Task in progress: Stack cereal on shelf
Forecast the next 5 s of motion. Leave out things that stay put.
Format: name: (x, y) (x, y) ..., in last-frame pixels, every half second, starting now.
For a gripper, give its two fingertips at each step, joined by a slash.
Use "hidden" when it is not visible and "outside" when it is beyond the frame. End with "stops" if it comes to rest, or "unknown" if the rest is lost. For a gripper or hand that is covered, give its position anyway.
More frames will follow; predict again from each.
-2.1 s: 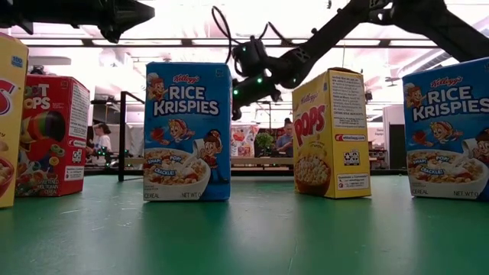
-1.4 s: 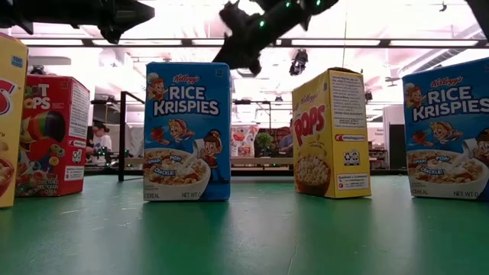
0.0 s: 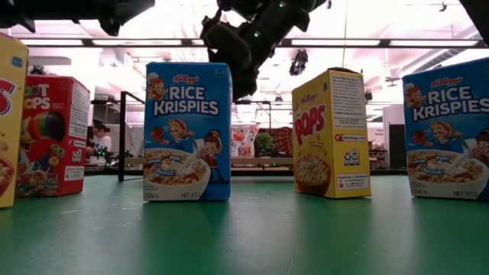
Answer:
red Froot Loops box: hidden hidden hidden hidden (229, 122) (231, 128) (235, 133) (236, 134) (235, 134) stops
robot's right gripper: (200, 105)/(209, 112) (203, 127)/(209, 130) (203, 115)/(208, 118) (224, 86)/(228, 88) (234, 110)/(236, 111) (236, 116)/(238, 116) (236, 117)/(238, 116) (236, 93)/(239, 95) (260, 112)/(261, 112) (248, 116)/(248, 115) (253, 114)/(253, 114)

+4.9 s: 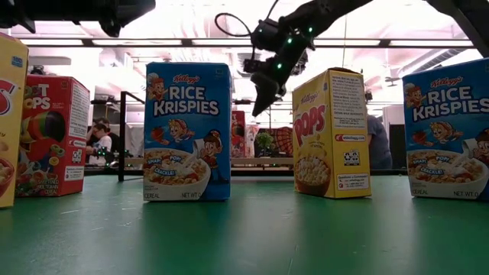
robot's left gripper: (154, 5)/(153, 4) (154, 6)/(154, 5) (154, 7)/(154, 5) (154, 7)/(154, 5) (154, 6)/(154, 4) (154, 6)/(154, 4) (154, 7)/(154, 5) (155, 11)/(155, 9) (162, 5)/(161, 2) outside outside
robot's right gripper: (253, 115)/(253, 115) (228, 120)/(228, 120) (232, 124)/(232, 124) (235, 125)/(235, 125) (225, 118)/(225, 118) (227, 133)/(227, 133) (228, 132)/(229, 132) (219, 91)/(219, 91) (217, 38)/(217, 38) (225, 21)/(225, 21) (218, 32)/(218, 32)

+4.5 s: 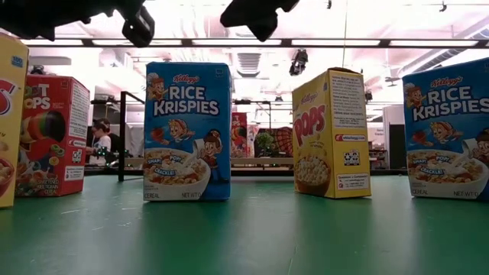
blue Rice Krispies box: (188, 131) (188, 131) (188, 132) (188, 132) (189, 132) (188, 132) (189, 130) (202, 120) (236, 104) (270, 89) (276, 127)
robot's right gripper: (225, 21)/(225, 21) (218, 32)/(218, 32) (214, 16)/(214, 17) (208, 25)/(209, 43) (204, 69)/(207, 81) (204, 91)/(207, 101) (205, 86)/(206, 94) (206, 45)/(206, 55) (242, 6)/(241, 12) (272, 71)/(270, 73) (277, 115)/(276, 115)

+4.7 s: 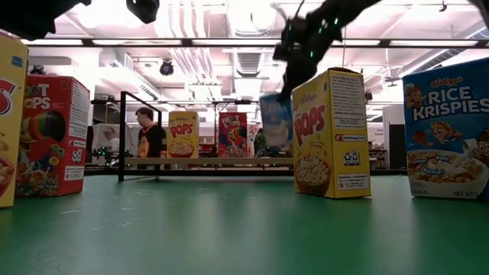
blue Rice Krispies box: (277, 120) (276, 132) stops
robot's right gripper: (277, 102)/(276, 103) (275, 114)/(274, 114) (275, 119)/(274, 120) (275, 123)/(274, 123) (275, 119)/(275, 120) (274, 111)/(274, 113) (262, 97)/(262, 98) (255, 103)/(255, 104) (256, 97)/(256, 97) (268, 103)/(268, 104) (269, 116)/(268, 117)

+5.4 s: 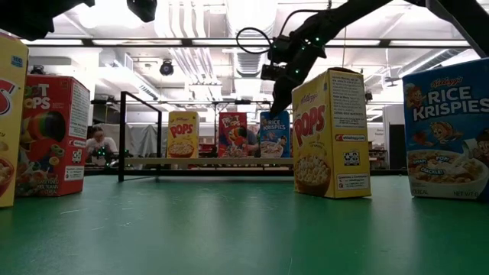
robot's left gripper: outside outside outside outside outside (142, 21)/(141, 16) (69, 48)/(58, 29) (45, 88)/(17, 61) (54, 75)/(30, 50) (58, 101)/(39, 89) (57, 110)/(45, 105)
robot's right gripper: (268, 117)/(268, 118) (270, 117)/(269, 119) (268, 112)/(267, 114) (258, 66)/(258, 73) (248, 39)/(241, 50) (256, 27)/(244, 42) (262, 3)/(249, 20) (258, 7)/(246, 24) stops

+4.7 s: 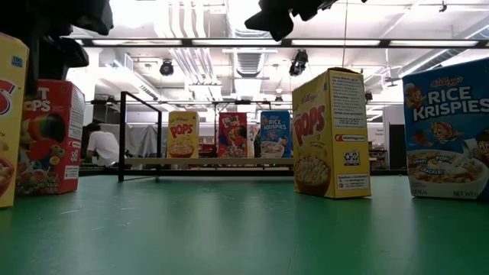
red Froot Loops box: (44, 137) (53, 121) (151, 46) (200, 73) (212, 113) (214, 130) stops
robot's left gripper: (59, 105)/(41, 96) (63, 97)/(52, 91) (147, 29)/(141, 23) (195, 54)/(195, 50) (203, 100)/(206, 97) (213, 108)/(217, 107) (201, 62)/(203, 57) (189, 23)/(189, 14) (178, 26)/(178, 18) stops
robot's right gripper: (258, 7)/(246, 24) (265, 12)/(253, 26) outside/(272, 5) outside/(272, 2) outside/(272, 3) outside/(272, 4) outside/(271, 11) (263, 28)/(265, 36) (226, 61)/(226, 65) (210, 85)/(209, 89) (211, 100)/(210, 103)

